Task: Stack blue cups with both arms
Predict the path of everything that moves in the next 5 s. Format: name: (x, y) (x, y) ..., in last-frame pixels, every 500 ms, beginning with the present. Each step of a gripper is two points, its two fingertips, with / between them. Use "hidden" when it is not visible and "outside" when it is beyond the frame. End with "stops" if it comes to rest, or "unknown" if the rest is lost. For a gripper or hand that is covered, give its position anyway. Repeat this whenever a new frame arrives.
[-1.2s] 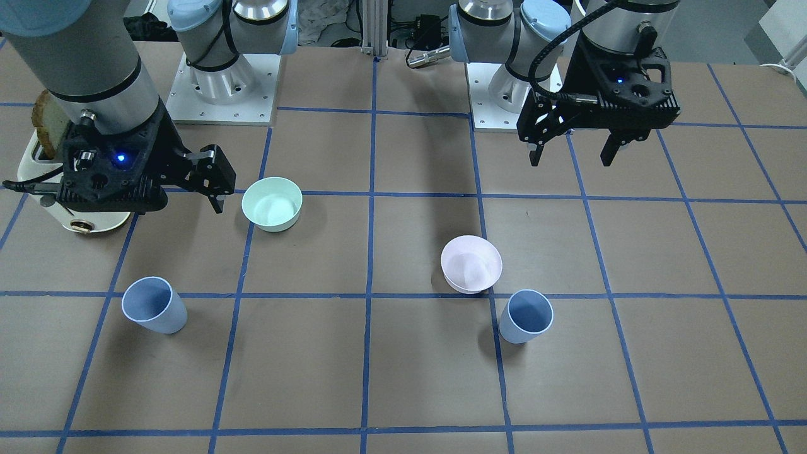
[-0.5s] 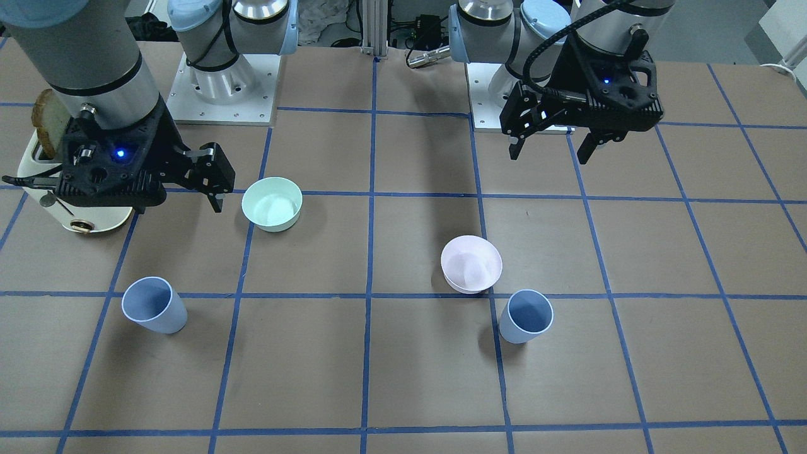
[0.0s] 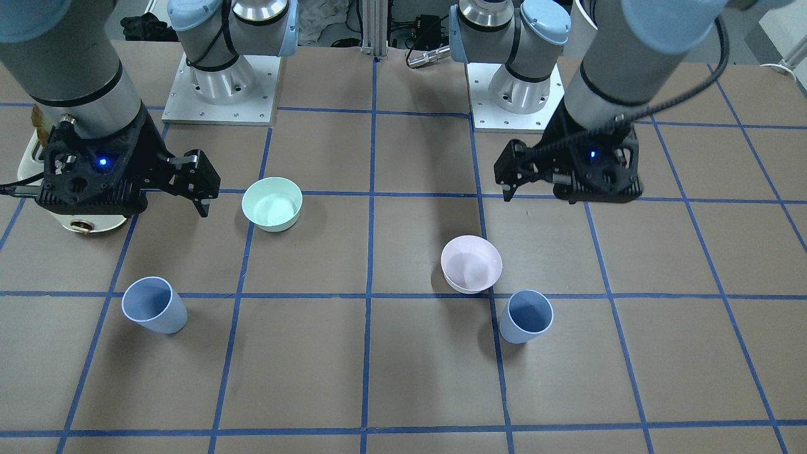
blue cup: (155, 305) (155, 305) (155, 305) (154, 305) (150, 303) (146, 301) (151, 300) (183, 299) (218, 298) (292, 301) (366, 305)
blue cup: (526, 317) (526, 317) (526, 317) (512, 318) (460, 322) (407, 326) (369, 329) stops
robot's left gripper: (565, 200)/(507, 198) (549, 299)/(496, 298) (531, 310)/(488, 309) (507, 316)/(501, 316) (450, 332)/(448, 333) (360, 332)/(357, 332) (353, 327)/(347, 327) (394, 304)/(351, 308) (488, 217)/(424, 220) (546, 167)/(483, 167) (564, 174)/(501, 172)
robot's right gripper: (204, 213)/(136, 214) (158, 250)/(94, 249) (156, 299)/(102, 297) (160, 303)/(116, 303) (137, 305)/(134, 305) (125, 302)/(122, 302) (120, 300)/(118, 300) (128, 300)/(125, 300) (195, 294)/(192, 294) (308, 287)/(305, 286) (347, 297)/(345, 296)

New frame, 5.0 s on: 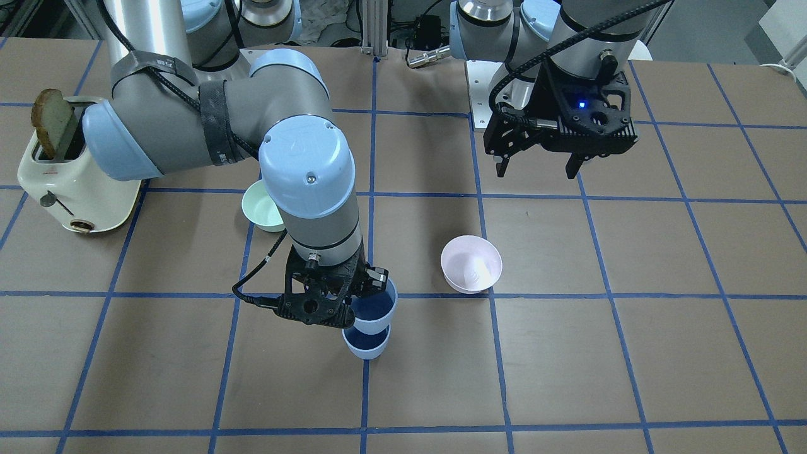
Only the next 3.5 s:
blue cup: (373, 305) (373, 317) (369, 324) stops
robot's right gripper: (348, 297)/(345, 297) (350, 308)/(347, 308) (348, 314)/(344, 313) (326, 311)/(278, 308) (218, 219)/(149, 224) (208, 188)/(139, 194) (210, 195)/(138, 197) (225, 199)/(155, 198)

